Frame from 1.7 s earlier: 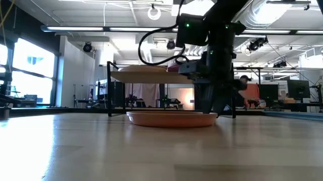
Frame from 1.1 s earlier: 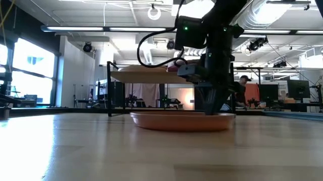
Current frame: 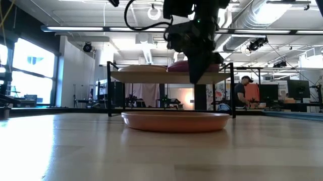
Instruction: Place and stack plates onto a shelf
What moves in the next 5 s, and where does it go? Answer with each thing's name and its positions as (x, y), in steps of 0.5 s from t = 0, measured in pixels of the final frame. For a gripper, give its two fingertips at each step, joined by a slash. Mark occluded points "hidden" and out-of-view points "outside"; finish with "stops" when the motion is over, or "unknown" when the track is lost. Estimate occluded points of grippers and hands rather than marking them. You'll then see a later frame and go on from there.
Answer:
orange plate: (176, 122) (176, 122) (176, 122) (178, 122) (178, 119) (163, 82) (155, 53) (154, 32) (158, 29) (155, 38) (150, 47)
robot's left gripper: (117, 7)/(118, 6) (117, 7)/(118, 6) (118, 7)/(118, 6) (118, 7)/(118, 6) (117, 8)/(118, 6) (116, 12)/(117, 11) (116, 19)/(117, 18) (114, 25)/(115, 24) (113, 27)/(114, 27) stops
robot's right gripper: (193, 82)/(193, 82) (201, 106)/(205, 107) (199, 112)/(203, 114) (202, 120)/(204, 120) (203, 114)/(203, 114) (189, 79)/(189, 79) (175, 47)/(175, 47) (174, 35)/(174, 35) (178, 22)/(178, 22) (172, 29)/(172, 29) (165, 47)/(165, 47)

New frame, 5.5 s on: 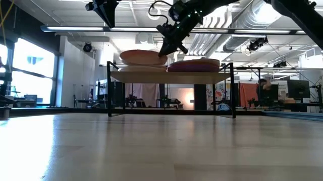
orange plate: (143, 58) (144, 62) (144, 67) stops
robot's left gripper: (112, 29)/(113, 28) (112, 29)/(113, 28) (112, 29)/(113, 28) (112, 29)/(113, 28) (112, 29)/(113, 28) (112, 29)/(113, 28) (112, 29)/(113, 28) (106, 27)/(106, 26) (99, 6)/(99, 5) outside outside
robot's right gripper: (159, 56)/(159, 56) (159, 62)/(159, 62) (158, 61)/(160, 62) (160, 56)/(162, 59) (161, 68)/(163, 70) (160, 70)/(163, 71) (167, 55)/(169, 58) (177, 48)/(179, 51) (178, 41)/(181, 44) (229, 48)/(233, 50) (291, 52)/(301, 53)

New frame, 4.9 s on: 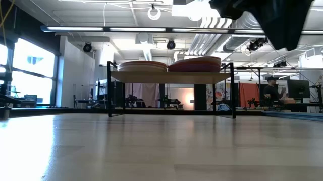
pale green plate: hidden hidden hidden hidden hidden hidden (234, 52) (178, 43) (149, 40) (142, 45) (144, 53)
robot's left gripper: outside outside outside outside outside outside outside outside (100, 4)/(100, 3) (100, 9)/(101, 8) (104, 9)/(105, 8)
robot's right gripper: (279, 51)/(287, 51) outside outside outside outside (269, 57)/(269, 57) (200, 28)/(200, 28) (166, 24)/(166, 24) (152, 32)/(152, 32) (152, 42)/(152, 42) (158, 50)/(158, 50)

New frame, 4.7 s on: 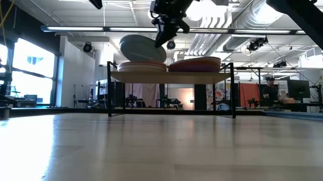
pale green plate: (143, 50) (145, 55) (145, 58) (145, 59) (145, 61) (144, 63) stops
robot's left gripper: (100, 10)/(101, 9) (104, 9)/(105, 8) (104, 9)/(105, 8) (104, 9)/(105, 8) (104, 9)/(105, 8) (104, 9)/(105, 8) (104, 9)/(105, 8) (104, 9)/(105, 8) (104, 9)/(105, 8) (103, 4)/(104, 3) (97, 3)/(97, 1)
robot's right gripper: (155, 47)/(155, 47) (159, 54)/(159, 54) (159, 56)/(159, 56) (158, 58)/(158, 58) (157, 59)/(157, 59) (159, 59)/(157, 58) (163, 58)/(161, 57) (154, 60)/(153, 59) (155, 63)/(154, 62) (160, 50)/(160, 51) (163, 43)/(164, 46)

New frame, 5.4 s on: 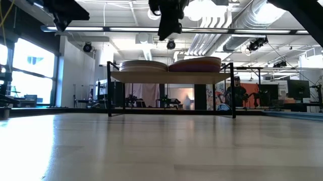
robot's left gripper: (90, 18)/(90, 16) (84, 30)/(83, 28) (84, 43)/(84, 42) stops
robot's right gripper: (160, 37)/(161, 40) (164, 8)/(165, 12) outside outside outside outside (272, 31)/(266, 35) (276, 37)/(269, 41) stops

